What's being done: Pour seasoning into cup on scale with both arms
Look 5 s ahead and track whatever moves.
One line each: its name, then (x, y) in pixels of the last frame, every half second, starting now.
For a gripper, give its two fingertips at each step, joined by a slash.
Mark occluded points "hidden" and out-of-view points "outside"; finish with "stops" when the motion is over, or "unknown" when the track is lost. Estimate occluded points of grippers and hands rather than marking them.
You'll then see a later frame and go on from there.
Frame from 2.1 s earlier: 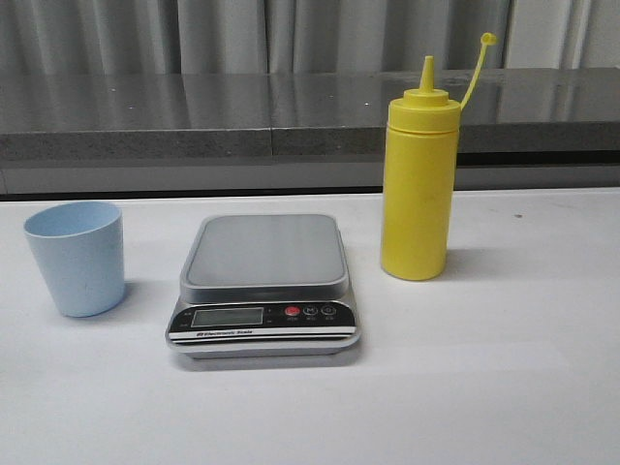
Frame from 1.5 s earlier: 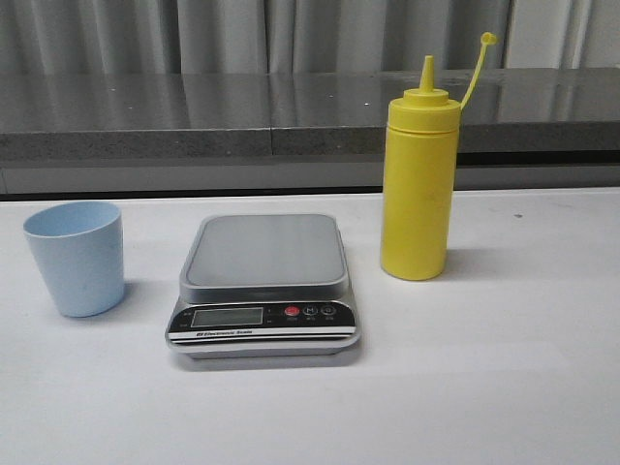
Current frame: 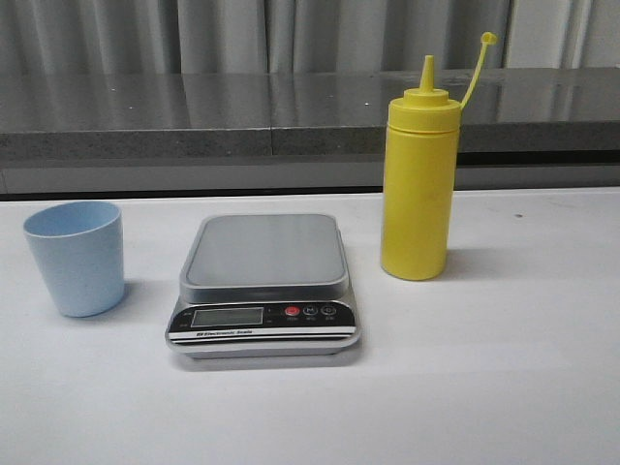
light blue cup: (77, 258) (77, 258) (77, 258) (77, 258) (77, 258) (81, 246) (88, 226) (150, 160) (238, 168) (261, 211) (262, 213)
robot's left gripper: outside outside outside/(33, 130) outside/(58, 204) (9, 234)/(63, 230) (29, 232)/(43, 231) (39, 213)/(42, 213) (105, 100)/(108, 99) (225, 132)/(228, 132) (233, 175)/(235, 175) (224, 174)/(244, 176)

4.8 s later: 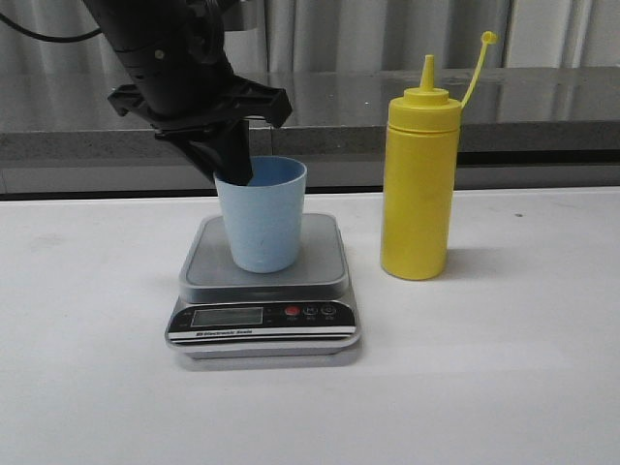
robot's left gripper: (228, 174)/(241, 176) (226, 166)/(246, 168) (223, 131)/(244, 132) (120, 74)/(144, 73) outside outside outside stops

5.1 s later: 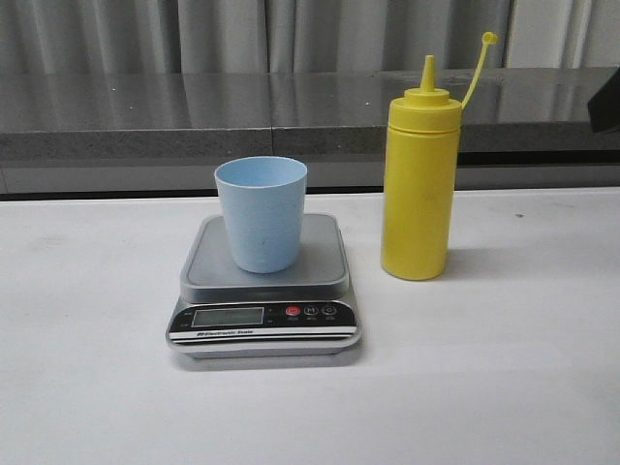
yellow squeeze bottle: (420, 180) (420, 180) (420, 180) (420, 180) (420, 180) (422, 180) (422, 176) (413, 163) (416, 156) (409, 141) (396, 119)
robot's right gripper: outside (478, 134)/(554, 130) (424, 159)/(492, 155) (413, 190)/(477, 189) (387, 176)/(447, 175) (379, 186)/(437, 185) (384, 187)/(432, 186) (376, 175)/(422, 159) (398, 188)/(427, 151) (397, 170)/(400, 120) (398, 162)/(385, 110)

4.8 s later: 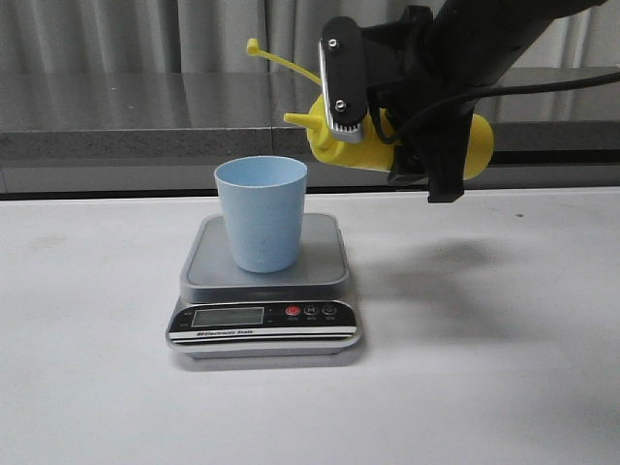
yellow squeeze bottle: (396, 137) (395, 94) (372, 92) (366, 92) (404, 56) (440, 20) (436, 36) (443, 107) (444, 156) (439, 171) (434, 186)
robot's right gripper: (395, 171)/(386, 119) (396, 124)/(380, 71) (381, 121)/(348, 75) (366, 127)/(354, 72) (379, 49)/(414, 9) (397, 28)/(440, 5) (404, 45)/(448, 27) (409, 106)/(455, 94) (400, 178)/(444, 170) (390, 181)/(445, 172) (410, 197)/(468, 188)

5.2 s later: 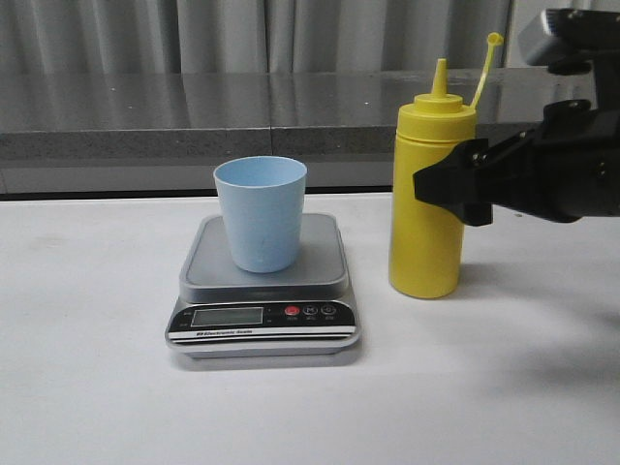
robot's right gripper: (429, 185)/(491, 176) (586, 106)/(599, 108) outside outside stops

